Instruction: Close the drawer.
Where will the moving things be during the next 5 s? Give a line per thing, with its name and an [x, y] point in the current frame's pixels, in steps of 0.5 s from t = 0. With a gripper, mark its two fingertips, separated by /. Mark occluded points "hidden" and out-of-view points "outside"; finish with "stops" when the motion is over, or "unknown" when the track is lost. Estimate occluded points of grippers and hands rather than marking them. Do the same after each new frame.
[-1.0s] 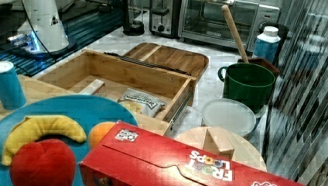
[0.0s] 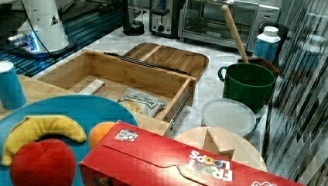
wooden drawer with black handle: [118, 92] [118, 92] [118, 92] [118, 92] [114, 95] [110, 99] [102, 106] [89, 118] [75, 131] stops
white snack bag: [140, 104] [140, 104] [140, 104] [140, 104] [137, 107] [133, 110] [131, 113] hidden hidden hidden hidden
small white and red box: [91, 91] [91, 91] [91, 91] [91, 91] [87, 94] [82, 98] [79, 100] hidden hidden hidden hidden
black robot gripper: [162, 9]/[164, 9] [163, 25]/[165, 25] [165, 41]/[167, 41] [160, 56]/[162, 56] [152, 64]/[155, 64] [146, 70]/[148, 70] [138, 78]/[141, 78] [125, 90]/[129, 91] [110, 103]/[114, 104] stops

